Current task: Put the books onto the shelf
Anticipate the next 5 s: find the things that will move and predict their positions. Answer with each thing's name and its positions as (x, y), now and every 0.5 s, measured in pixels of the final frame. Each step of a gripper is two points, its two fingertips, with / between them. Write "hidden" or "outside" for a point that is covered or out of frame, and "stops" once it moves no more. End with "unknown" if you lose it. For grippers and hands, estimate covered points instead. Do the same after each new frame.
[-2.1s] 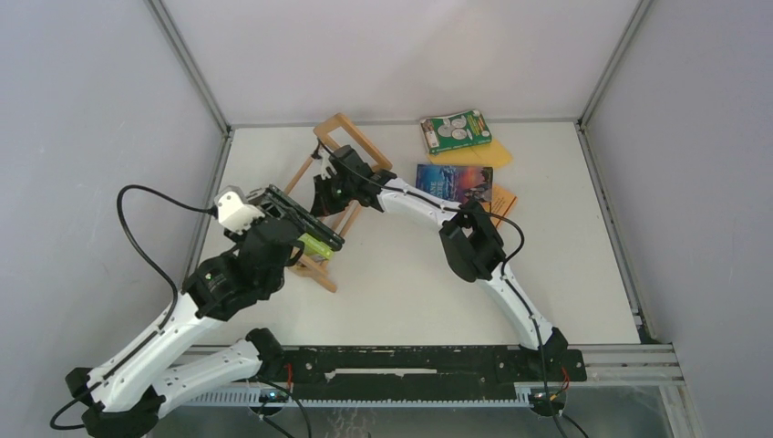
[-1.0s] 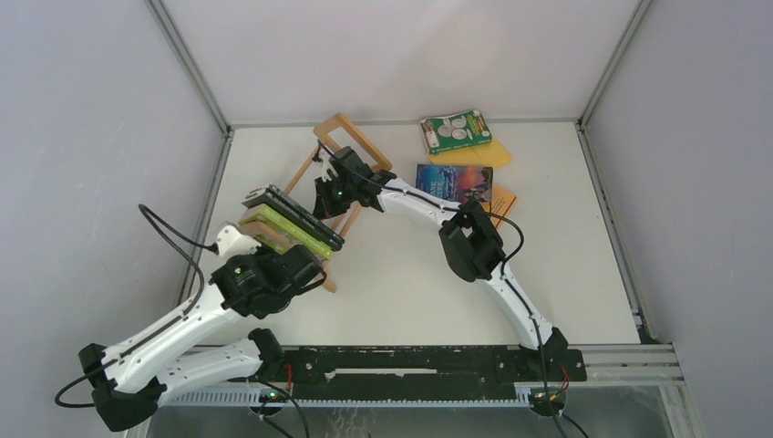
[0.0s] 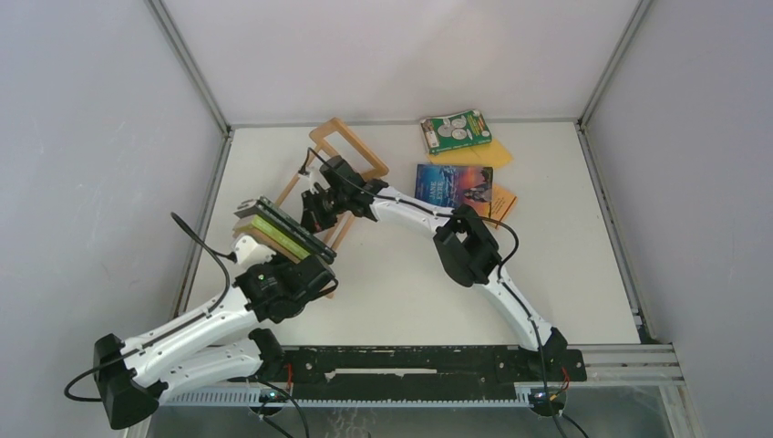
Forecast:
robot's left gripper: (284, 260)/(284, 260) (282, 262)/(282, 262) (277, 260)/(277, 260) (263, 260)/(268, 255) (268, 239)/(290, 225) (347, 203)/(381, 199) (404, 184)/(440, 184) (409, 189)/(441, 191) stops
robot's right gripper: (298, 238)/(298, 238) (296, 241)/(296, 241) (307, 237)/(312, 236) (313, 219)/(321, 217) (330, 212)/(344, 209) (410, 193)/(435, 195) (468, 180)/(490, 194) (469, 210)/(485, 228) (465, 208)/(476, 229) (464, 197)/(471, 219) (461, 195)/(466, 213)

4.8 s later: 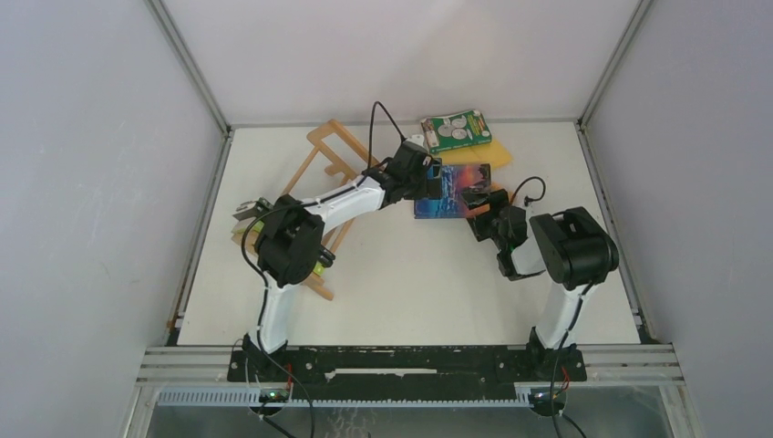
orange book: (479, 195) (479, 194) (480, 195) (481, 199) (482, 202) (484, 205) (485, 209) (486, 212) (486, 215) stops
robot's left gripper: (410, 191)/(439, 191) (409, 195)/(438, 194) (402, 186)/(432, 184) (396, 190)/(426, 184) (406, 200)/(434, 189) (405, 214)/(429, 197) (415, 215)/(436, 192) (423, 209)/(439, 183) (427, 200)/(438, 181) (431, 192)/(435, 185) (433, 174)/(438, 168)

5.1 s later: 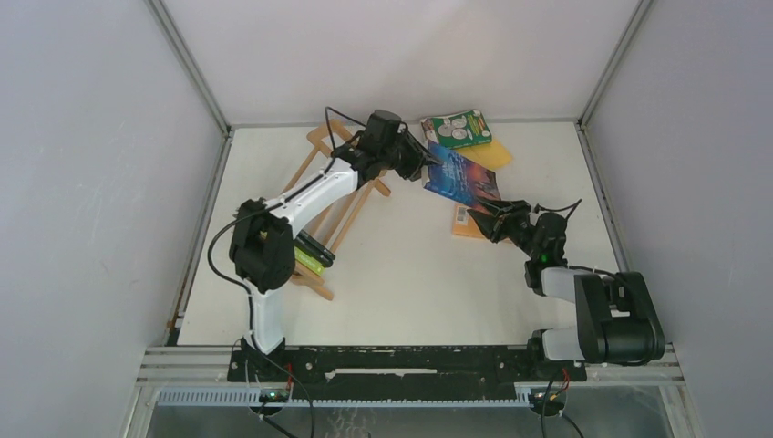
blue and orange book: (461, 178) (441, 168) (441, 163) (431, 167) (435, 166) (440, 165) (444, 163) (444, 181) (444, 194) (443, 197) (417, 178)
robot's left gripper: (434, 168)/(439, 161) (420, 155)/(426, 150) (422, 148)/(429, 143) (420, 157)/(427, 152) (422, 158)/(429, 154) (423, 155)/(429, 150) (423, 150)/(430, 145) (416, 147)/(428, 136) (383, 108)/(399, 92) (370, 122)/(388, 106) (349, 119)/(367, 101)
robot's right gripper: (473, 197)/(469, 208) (467, 203)/(465, 216) (452, 181)/(464, 186) (436, 196)/(456, 189) (435, 196)/(459, 186) (432, 197)/(458, 185) (444, 186)/(455, 180) (443, 189)/(450, 185) (447, 193)/(454, 189) (444, 189)/(451, 185) (421, 157)/(429, 153)

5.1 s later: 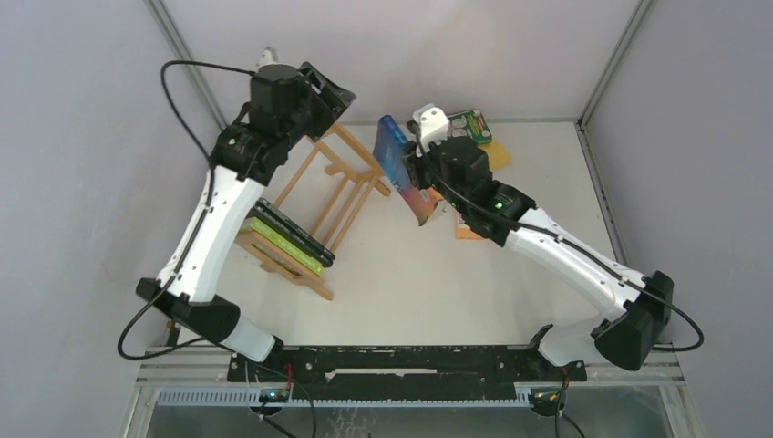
blue and orange book: (407, 171) (382, 185) (349, 183) (317, 180) (288, 180) (283, 194) (293, 205) (299, 215) stops
robot's left gripper: (334, 115)/(352, 96) (335, 142)/(349, 119) (316, 141)/(329, 117) (250, 133)/(263, 107) (235, 135)/(251, 110) (228, 158)/(246, 135) (229, 182)/(247, 160) (230, 185)/(247, 164) (237, 187)/(254, 166) stops
robot's right gripper: (405, 157)/(412, 152) (378, 173)/(385, 167) (360, 171)/(367, 165) (315, 169)/(321, 162) (282, 166)/(288, 160) (278, 181)/(283, 175) (294, 199)/(299, 193) (298, 213)/(304, 206) (301, 198)/(310, 189) (300, 193)/(309, 183) (295, 215)/(303, 203)

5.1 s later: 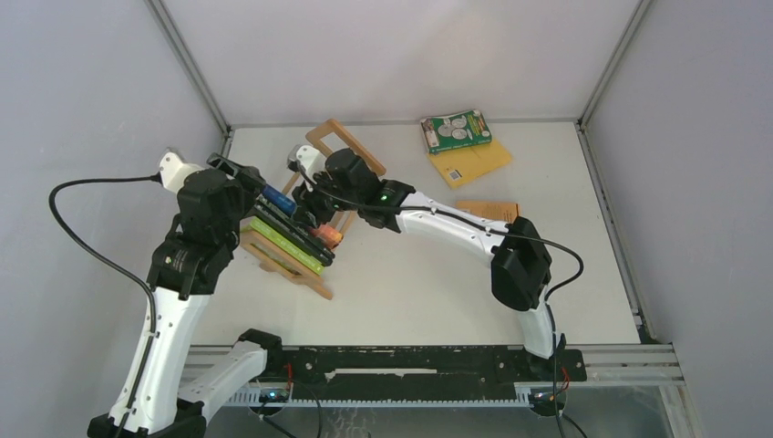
robot's left gripper: (235, 190)/(252, 169) (235, 191)/(252, 168) (234, 190)/(252, 168) (237, 189)/(254, 167) (238, 185)/(255, 164) (238, 181)/(255, 160) (240, 178)/(258, 157) (245, 174)/(263, 154) (245, 166)/(263, 146) stops
robot's right gripper: (295, 215)/(303, 203) (292, 214)/(299, 202) (298, 217)/(302, 211) (306, 211)/(310, 205) (305, 210)/(309, 204) (296, 219)/(301, 213) (292, 222)/(300, 210) (288, 215)/(297, 202) (309, 190)/(316, 182) (308, 186)/(311, 184) (302, 216)/(304, 214)

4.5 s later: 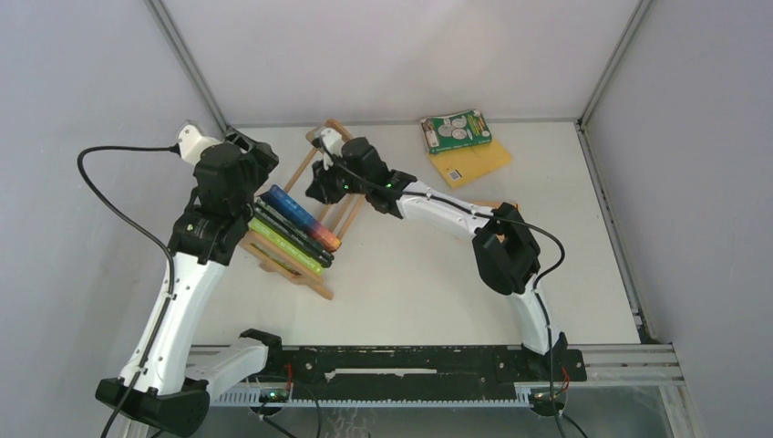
robot's left gripper: (246, 166)/(265, 145) (242, 166)/(259, 144) (247, 164)/(265, 144) (319, 132)/(344, 118) (413, 165)/(438, 161) (434, 193)/(458, 192) (439, 209)/(463, 209) (440, 219)/(463, 219) (444, 225)/(467, 224) (454, 237)/(476, 238) (453, 236)/(476, 237)
robot's right gripper: (307, 192)/(310, 190) (302, 216)/(305, 213) (317, 194)/(327, 186) (402, 153)/(420, 151) (483, 178)/(503, 186) (516, 201)/(531, 214) (518, 214)/(532, 228) (514, 217)/(526, 232) (514, 215)/(527, 230) (521, 208)/(533, 224) (520, 208)/(532, 223)

